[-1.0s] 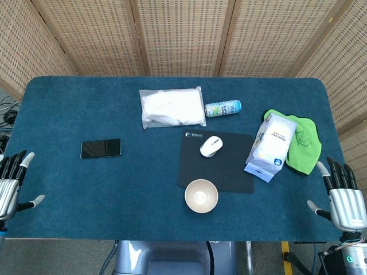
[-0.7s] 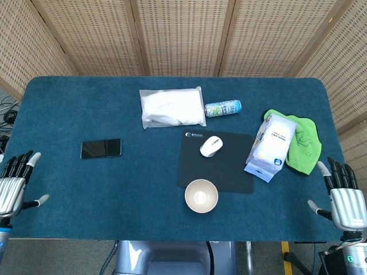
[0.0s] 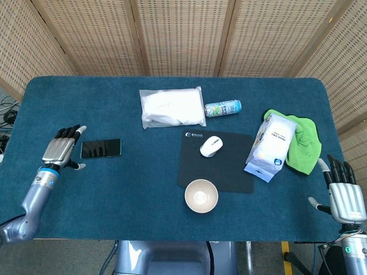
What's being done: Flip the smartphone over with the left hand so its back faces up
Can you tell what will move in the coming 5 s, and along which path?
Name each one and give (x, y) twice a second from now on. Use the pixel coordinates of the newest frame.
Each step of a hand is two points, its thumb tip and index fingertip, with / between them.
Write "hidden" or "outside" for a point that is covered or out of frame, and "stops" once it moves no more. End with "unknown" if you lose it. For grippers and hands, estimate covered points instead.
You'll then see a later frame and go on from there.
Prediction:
smartphone with light blue back: (101, 148) (101, 148) (101, 148) (101, 148) (101, 148) (102, 148) (109, 148) (116, 149) (127, 153) (130, 154) (123, 155)
left robot hand: (84, 166)/(85, 127) (107, 161)/(110, 126) (114, 160)/(116, 133) (117, 159)/(119, 134) (118, 159)/(119, 136) (119, 159)/(120, 137) (122, 158)/(125, 137) (128, 160)/(131, 138) (136, 162)/(139, 139) (134, 160)/(137, 137) (120, 160)/(123, 137)
right robot hand: (310, 199)/(319, 160) (313, 197)/(323, 159) (314, 197)/(325, 158) (314, 197)/(325, 159) (315, 197)/(326, 158) (315, 197)/(327, 158) (315, 198)/(327, 159) (315, 198)/(328, 159) (316, 197)/(328, 158) (315, 197)/(328, 158) (314, 198)/(326, 159)

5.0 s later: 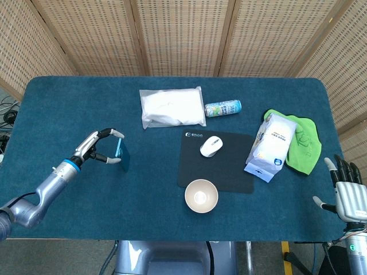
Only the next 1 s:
smartphone with light blue back: (123, 155) (104, 161) (104, 161)
left robot hand: (120, 160)/(123, 137) (99, 162)/(98, 123) (80, 164)/(77, 121)

